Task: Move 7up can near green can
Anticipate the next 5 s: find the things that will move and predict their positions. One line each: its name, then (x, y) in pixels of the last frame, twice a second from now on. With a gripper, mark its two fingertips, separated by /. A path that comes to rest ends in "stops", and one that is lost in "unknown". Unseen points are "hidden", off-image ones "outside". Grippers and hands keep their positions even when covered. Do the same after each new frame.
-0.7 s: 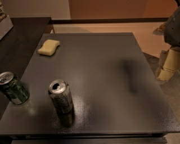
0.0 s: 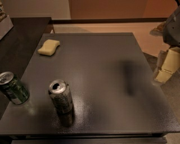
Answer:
silver 7up can: (61, 96) (61, 96) (61, 96) (61, 96) (61, 96) (61, 96) (61, 96) (61, 95) (55, 90) (47, 85) (37, 83)
robot gripper with tan fingers: (156, 84)/(151, 33) (137, 94)/(131, 42) (117, 104)/(112, 51) (99, 112)/(97, 58) (83, 118)/(83, 64) (73, 118)/(74, 67) (62, 117)/(65, 71) (58, 105)/(61, 78) (53, 100)/(56, 73) (44, 95)/(48, 68) (33, 93)/(38, 67)

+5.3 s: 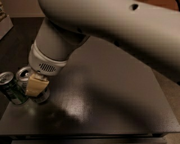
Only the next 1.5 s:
silver 7up can: (33, 85) (30, 88) (29, 91) (28, 92)
robot gripper with tan fingers: (29, 95)/(33, 69) (26, 98)/(31, 72) (25, 101)/(29, 76) (25, 102)/(29, 76)

